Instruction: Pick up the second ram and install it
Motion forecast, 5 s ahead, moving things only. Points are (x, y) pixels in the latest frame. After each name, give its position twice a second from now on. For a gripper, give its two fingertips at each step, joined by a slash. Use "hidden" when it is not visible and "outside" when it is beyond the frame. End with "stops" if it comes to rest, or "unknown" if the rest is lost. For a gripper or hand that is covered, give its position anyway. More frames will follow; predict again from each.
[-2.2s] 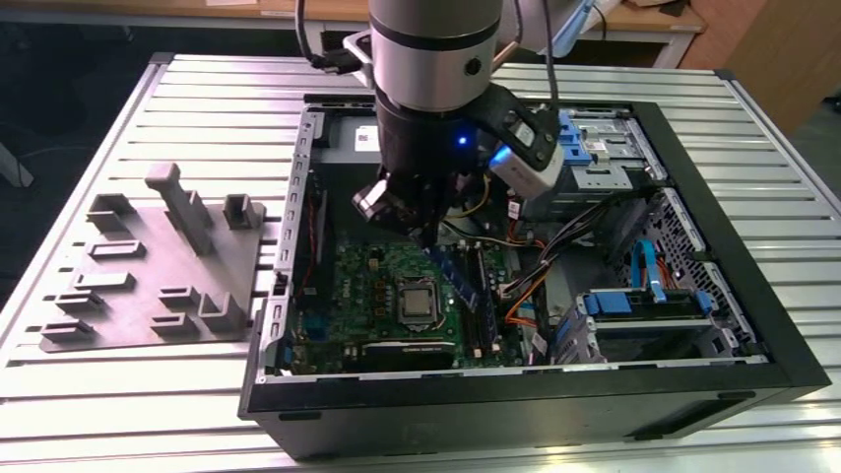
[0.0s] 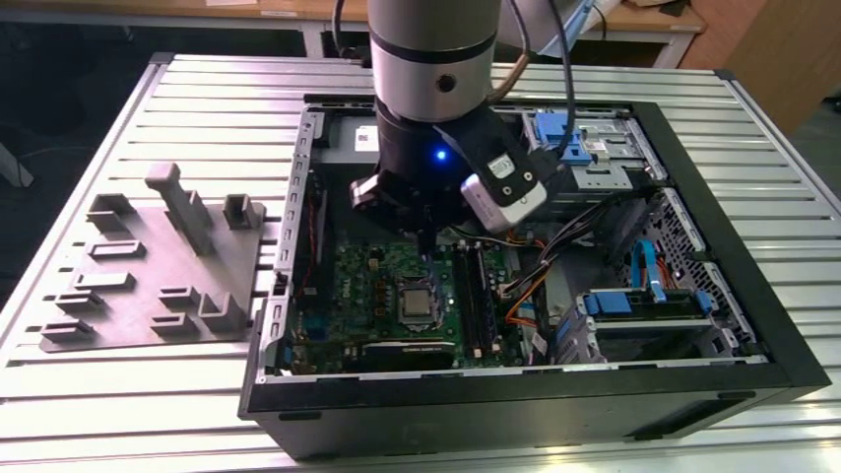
RAM stick: (427, 254) (427, 254) (427, 255) (429, 255) (436, 258) (445, 262) (458, 265) (468, 269) (478, 273) stops
gripper: (430, 254)/(427, 254) (430, 255)/(427, 256) (430, 255)/(427, 256) (430, 255)/(427, 256) (436, 257)/(433, 258) (447, 259)/(443, 260) (458, 261)/(455, 261) (469, 262)/(466, 262) (478, 264)/(474, 265) stops

